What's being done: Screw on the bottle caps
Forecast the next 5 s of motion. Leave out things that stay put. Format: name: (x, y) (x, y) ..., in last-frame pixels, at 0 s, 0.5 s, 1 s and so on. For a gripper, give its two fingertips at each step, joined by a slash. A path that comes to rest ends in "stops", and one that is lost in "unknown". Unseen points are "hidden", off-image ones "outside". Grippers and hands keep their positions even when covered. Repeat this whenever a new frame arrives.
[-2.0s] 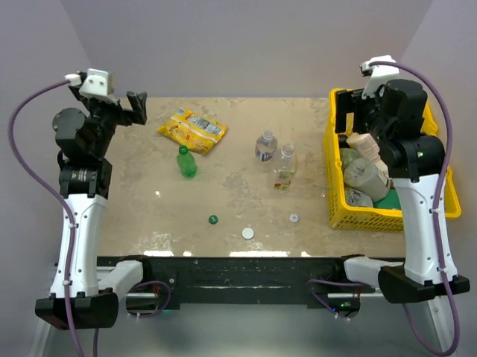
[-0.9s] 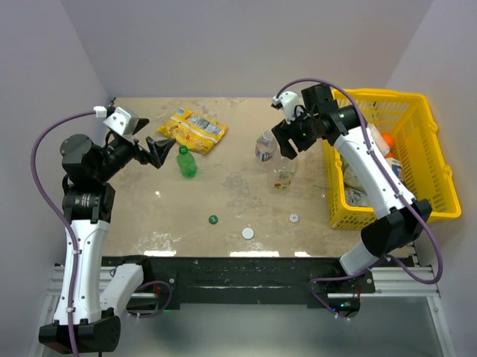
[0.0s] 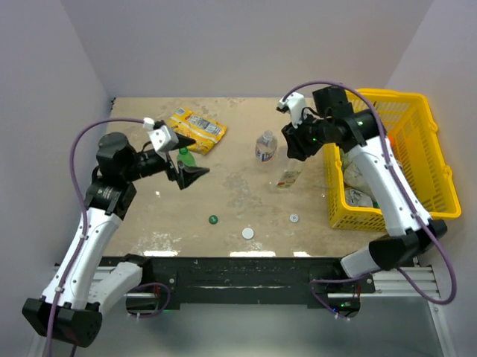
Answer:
large clear bottle with fruit label: (291, 167) (267, 178) (262, 175) (262, 173) (260, 175) (249, 184) (219, 159) (192, 137) (186, 137) stops
robot's left gripper: (194, 141)/(208, 167) (235, 156)/(242, 185) (261, 157)/(267, 186) (256, 157)/(265, 184) (258, 160)/(266, 188) (245, 169)/(254, 194) (200, 146)/(218, 167) (179, 126)/(203, 144) (173, 123)/(198, 140) stops
robot's right gripper: (290, 154)/(297, 146) (284, 163)/(289, 153) (275, 163)/(279, 152) (272, 158)/(278, 148) (268, 161)/(273, 151) (269, 162)/(283, 139) (274, 215)/(275, 198) (250, 235)/(244, 220) (252, 240)/(245, 225) (251, 241)/(244, 228) (250, 240)/(244, 229)

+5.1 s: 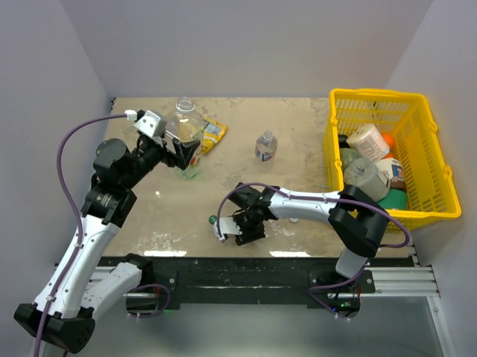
large clear bottle with fruit label: (186, 138) (187, 139) (197, 152) (199, 156) (201, 157) (200, 156) (199, 156) (196, 158) (194, 155) (191, 144) (184, 135)
large white bottle cap: hidden hidden (247, 167) (252, 148) (243, 149) (237, 155) (234, 154) (232, 156) (227, 152) (224, 143) (220, 135)
robot's left gripper: (175, 125)/(198, 140) (177, 126)/(200, 141) (189, 141)/(206, 164) (199, 139)/(207, 168) (210, 144)/(215, 174) (208, 141)/(214, 171) (208, 140)/(214, 170) (207, 142)/(213, 171) (198, 139)/(209, 166) (196, 130)/(208, 156) (188, 122)/(202, 146)
robot's right gripper: (250, 240)/(244, 229) (248, 238)/(244, 229) (247, 175)/(249, 162) (250, 155)/(252, 140) (236, 162)/(237, 147) (236, 163)/(237, 149) (235, 159)/(237, 145) (234, 162)/(235, 147) (226, 160)/(229, 147) (223, 150)/(228, 138) (217, 139)/(224, 131)

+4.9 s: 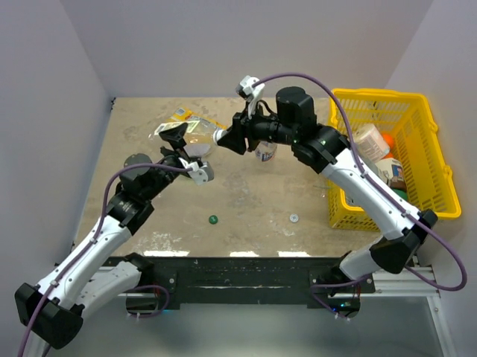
large clear bottle with fruit label: (184, 136) (180, 129) (176, 125) (192, 138) (212, 157) (221, 166) (219, 165) (215, 162) (207, 153) (191, 137) (198, 143)
large white bottle cap: (220, 137) (220, 124) (219, 115) (231, 131) (247, 152) (253, 164) (252, 164) (248, 158) (241, 150) (229, 141) (235, 148)
robot's left gripper: (189, 124)/(202, 148) (184, 118)/(200, 138) (180, 111)/(194, 127) (188, 119)/(202, 140) (224, 142)/(232, 172) (228, 151)/(233, 181) (228, 150)/(232, 180) (227, 149)/(232, 179) (210, 134)/(221, 161) (192, 122)/(203, 141) (202, 132)/(210, 155)
robot's right gripper: (218, 142)/(224, 134) (219, 126)/(224, 122) (217, 115)/(222, 115) (259, 94)/(267, 89) (272, 157)/(275, 126) (262, 172)/(258, 149) (256, 172)/(252, 154) (254, 171)/(251, 156) (235, 152)/(237, 139) (223, 142)/(227, 136) (264, 100)/(270, 92)

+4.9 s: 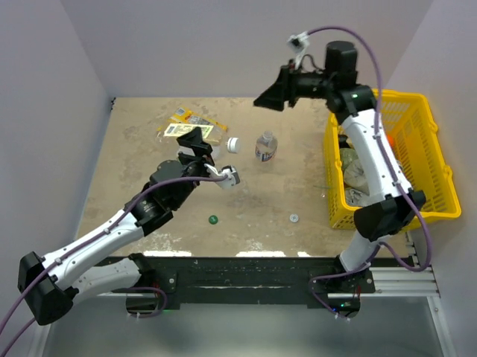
large clear bottle with fruit label: (195, 139) (215, 168) (218, 172) (218, 172) (217, 172) (207, 157) (203, 157) (207, 164) (214, 168) stops
large white bottle cap: (233, 145) (244, 168) (245, 172) (245, 173) (245, 173) (231, 152) hidden (230, 153) (237, 158) (238, 157) (236, 154)
robot's left gripper: (199, 128)/(208, 150) (222, 156)/(226, 185) (226, 160)/(228, 189) (226, 159)/(229, 188) (226, 159)/(228, 188) (210, 142)/(219, 169) (201, 138)/(215, 162) (210, 153)/(221, 179) (217, 153)/(227, 180) stops
robot's right gripper: (253, 104)/(259, 97) (268, 178)/(267, 152) (254, 184)/(247, 161) (250, 184)/(243, 164) (247, 181)/(243, 166) (225, 158)/(226, 145) (224, 136)/(228, 131) (249, 148)/(253, 124) (240, 176)/(238, 147) (236, 170)/(235, 148) (231, 161)/(231, 149)

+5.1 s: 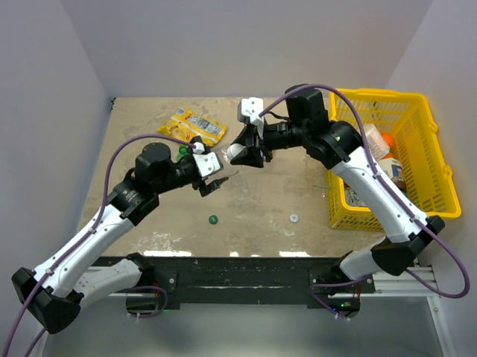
large clear bottle with fruit label: (214, 164) (212, 140) (253, 104) (288, 107) (291, 120) (288, 126) stops
large white bottle cap: (236, 152) (230, 113) (257, 80) hidden hidden hidden hidden hidden (292, 106) hidden hidden
robot's left gripper: (217, 150)/(228, 177) (196, 133)/(217, 159) (198, 139)/(217, 166) (203, 146)/(221, 174) (205, 149)/(221, 177) (203, 148)/(220, 176) (203, 148)/(219, 176) (204, 149)/(220, 177) (205, 149)/(221, 177) (207, 149)/(222, 177) (203, 147)/(220, 175)
robot's right gripper: (231, 160)/(231, 147) (229, 118)/(233, 107) (256, 83)/(266, 75) (287, 90)/(297, 84) (290, 103)/(299, 98) (286, 107)/(295, 102) (284, 109)/(294, 104) (281, 111)/(297, 103) (280, 90)/(297, 81) (256, 131)/(267, 120) (261, 139)/(271, 130)

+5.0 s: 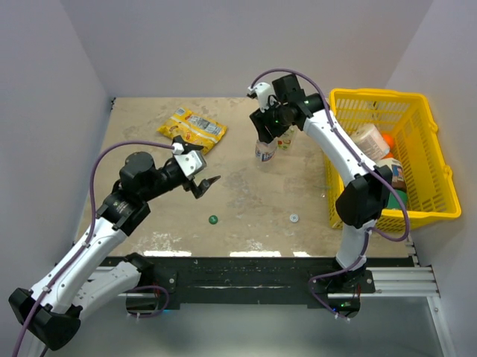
small clear water bottle: (265, 147) (265, 147) (264, 146) (262, 146) (258, 148) (242, 160) (237, 158) (234, 161) (228, 163) stops
robot's left gripper: (203, 147)/(220, 175) (203, 148)/(219, 175) (203, 148)/(219, 175) (204, 148)/(220, 176) (222, 154)/(232, 182) (228, 149)/(239, 177) (232, 154)/(240, 180) (232, 159)/(238, 177) (220, 162)/(228, 179) (216, 162)/(224, 179) (216, 161)/(224, 179)
robot's right gripper: (261, 139)/(271, 130) (259, 137)/(268, 129) (261, 137)/(269, 129) (263, 135)/(267, 131) (262, 137)/(265, 131) (249, 152)/(250, 145) (244, 148)/(245, 141) (243, 145)/(247, 130) (274, 176)/(277, 164) (292, 215)/(290, 205) (295, 223)/(291, 213)

